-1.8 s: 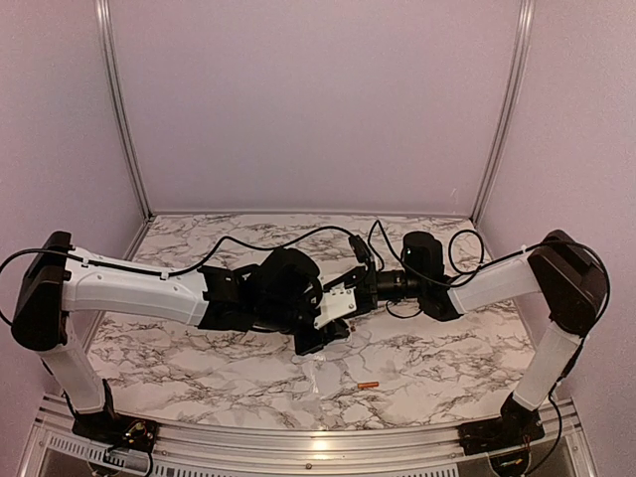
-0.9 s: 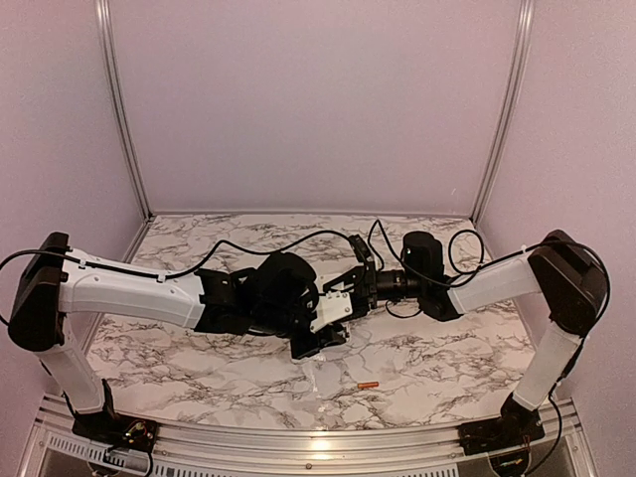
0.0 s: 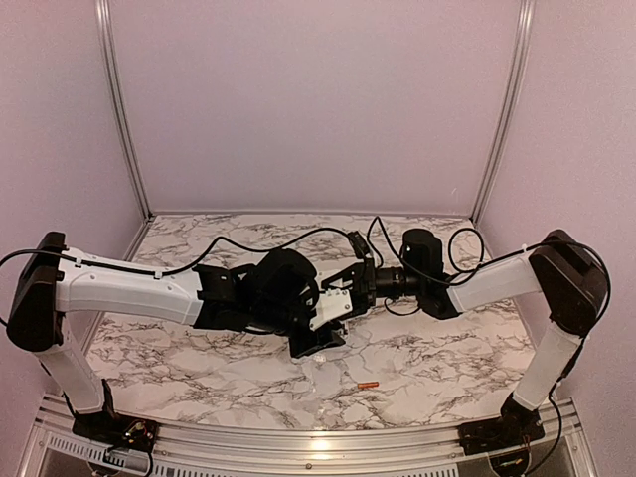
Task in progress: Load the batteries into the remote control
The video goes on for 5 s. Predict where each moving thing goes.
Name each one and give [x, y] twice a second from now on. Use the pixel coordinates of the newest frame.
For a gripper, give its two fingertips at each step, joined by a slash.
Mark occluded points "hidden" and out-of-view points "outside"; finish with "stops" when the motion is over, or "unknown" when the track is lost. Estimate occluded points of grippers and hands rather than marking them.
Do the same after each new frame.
white remote control: [333, 308] [331, 314] [331, 315] [331, 315] [331, 315] [331, 315] [331, 316] [331, 317] [333, 318] [337, 319] [340, 319]
robot's left gripper: [339, 326]/[342, 341] [339, 309]/[342, 321] [336, 324]/[337, 337] [341, 328]/[342, 339] [344, 331]/[345, 340] [342, 338]/[342, 342] stops
robot's right gripper: [323, 286]/[323, 288] [320, 290]/[321, 293] [321, 293]/[321, 295] [321, 294]/[322, 296] [321, 294]/[322, 296] [321, 294]/[322, 296] [321, 293]/[322, 296] [323, 294]/[324, 296] [326, 295]/[327, 297] [330, 297]/[331, 299] [333, 298]/[335, 301]

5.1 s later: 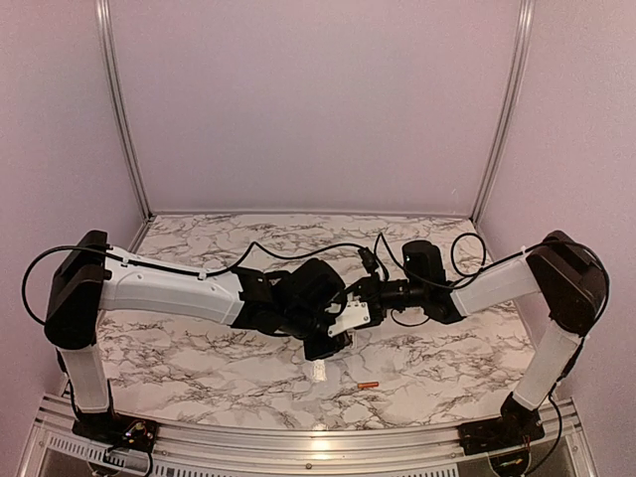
white remote control: [340, 319] [341, 320] [341, 319] [340, 314] [339, 312] [339, 307] [339, 305] [339, 305] [339, 303] stops
copper-colored battery: [342, 343] [343, 345] [343, 345] [340, 339] [341, 339] [339, 334] [339, 332] [339, 331] [339, 329] stops
robot's left gripper: [342, 341]/[342, 344] [343, 342]/[344, 348] [334, 343]/[335, 351] [321, 325]/[326, 346] [283, 288]/[314, 307] [307, 320]/[333, 319] [326, 323]/[352, 322] [332, 328]/[355, 328] [333, 329]/[351, 329] [333, 326]/[350, 325] [334, 323]/[350, 321]
robot's right gripper: [334, 298]/[335, 301] [334, 301]/[336, 304] [335, 301]/[337, 303] [333, 293]/[334, 296] [333, 291]/[334, 293] [334, 286]/[336, 289] [335, 284]/[336, 287] [335, 284]/[336, 287] [335, 284]/[336, 287] [335, 281]/[336, 283] [337, 277]/[338, 280]

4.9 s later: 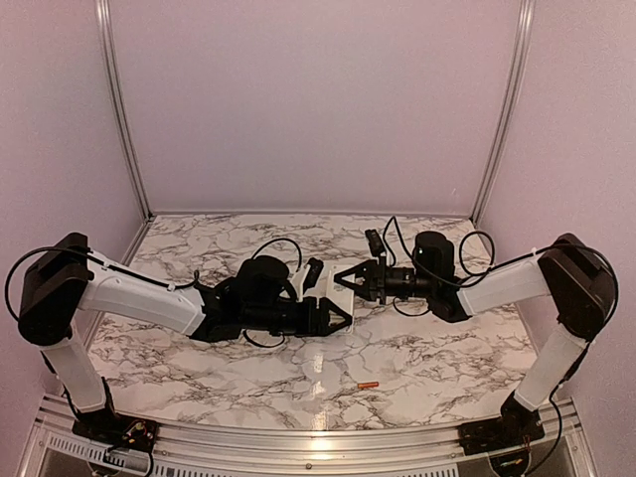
robot's left gripper: [334, 323]/[350, 322] [334, 322]/[350, 322] [335, 319]/[352, 320] [335, 320]/[353, 322] [334, 320]/[352, 321] [333, 320]/[351, 322] [329, 323]/[349, 327] [331, 325]/[346, 327] [313, 315]/[334, 318] [304, 304]/[315, 312] [317, 334]/[319, 342]
robot's right gripper: [337, 278]/[338, 280] [338, 276]/[338, 279] [340, 274]/[341, 276] [342, 275]/[343, 277] [342, 275]/[342, 277] [342, 276]/[342, 278] [341, 280]/[342, 283] [341, 280]/[342, 283] [340, 280]/[341, 283] [339, 286]/[340, 289] [330, 293]/[332, 295]

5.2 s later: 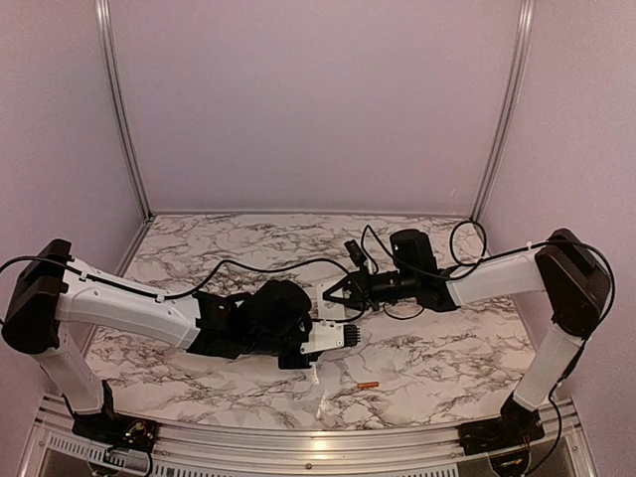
white remote control: [333, 314] [335, 317] [339, 314] [345, 300] [324, 322] [374, 292] [389, 296] [386, 296] [375, 302] [359, 305] [352, 303]
copper-colored battery: hidden hidden hidden [349, 322] [324, 344] [322, 350] [322, 351] hidden hidden [350, 314] [357, 317]
robot's left gripper: [326, 338]/[327, 345] [331, 340]/[330, 348] [330, 337]/[330, 349] [265, 283]/[296, 320] [222, 266]/[260, 278] [296, 298]/[310, 319] [322, 343]/[324, 361] [325, 353]/[326, 355] [317, 340]/[318, 343] [357, 308]/[358, 310] [363, 322]/[364, 325]
robot's right gripper: [324, 296]/[327, 298] [321, 302]/[324, 304] [321, 303]/[324, 304] [334, 283]/[338, 282] [314, 309]/[318, 304] [368, 256]/[373, 255] [382, 278]/[385, 278] [382, 275]/[384, 275] [372, 284]/[374, 285] [350, 285]/[352, 287] [347, 282]/[348, 284]

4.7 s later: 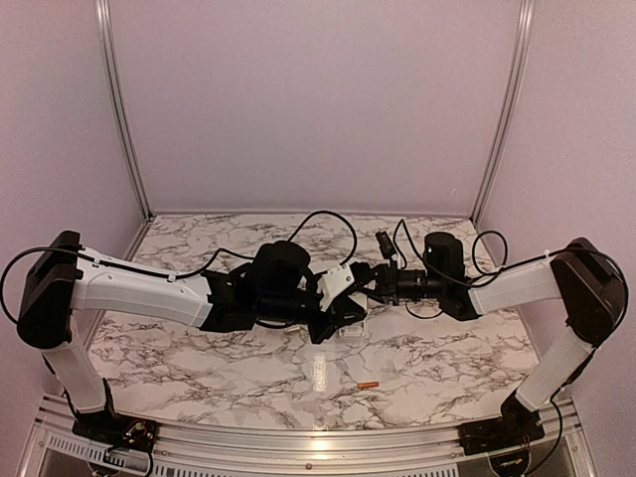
copper-colored battery: [358, 315] [356, 319] [354, 323] [352, 328] [351, 330] [349, 330] [348, 331] [348, 333] [348, 334] [347, 336] [345, 339]
robot's left gripper: [362, 313]/[363, 316] [362, 321]/[363, 324] [359, 322]/[360, 325] [355, 320]/[358, 331] [339, 284]/[359, 326] [302, 303]/[331, 310] [305, 300]/[329, 306] [316, 316]/[341, 325] [319, 319]/[342, 329] [312, 320]/[340, 330] [317, 320]/[343, 326]
robot's right gripper: [348, 284]/[349, 286] [346, 283]/[347, 285] [345, 283]/[346, 285] [345, 280]/[346, 282] [345, 281]/[346, 283] [345, 284]/[347, 285] [341, 285]/[343, 286] [341, 287]/[343, 289] [340, 288]/[342, 290] stops

